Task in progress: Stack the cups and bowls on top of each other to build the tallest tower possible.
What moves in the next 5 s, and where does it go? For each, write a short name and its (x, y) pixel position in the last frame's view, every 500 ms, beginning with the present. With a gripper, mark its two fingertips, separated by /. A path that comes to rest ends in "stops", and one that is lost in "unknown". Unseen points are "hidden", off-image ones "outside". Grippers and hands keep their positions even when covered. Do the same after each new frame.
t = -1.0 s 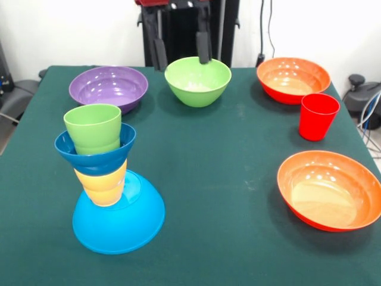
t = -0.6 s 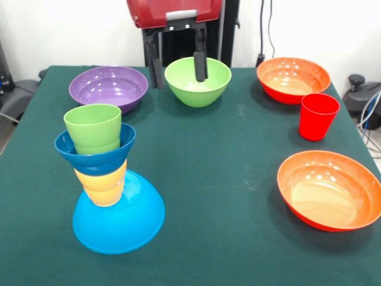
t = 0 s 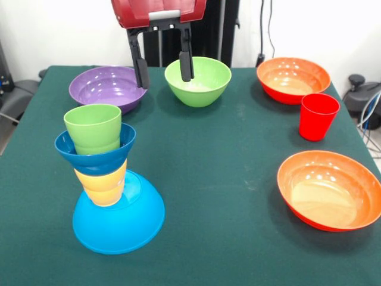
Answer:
gripper: (185, 80)/(153, 85) (184, 80)/(152, 85) (184, 80)/(152, 86) (183, 82)/(151, 88) (186, 84)/(155, 90) (207, 100)/(178, 108) (217, 101)/(189, 111) (213, 78)/(189, 90) (194, 82)/(173, 92) (198, 97)/(181, 107) (206, 96)/(191, 106)

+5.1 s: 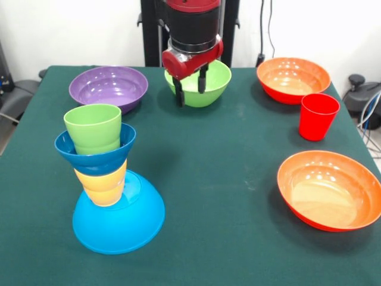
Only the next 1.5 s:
gripper: (200, 92)/(185, 102) (185, 83)/(170, 92) (180, 85)/(165, 94) (184, 87)/(169, 97)

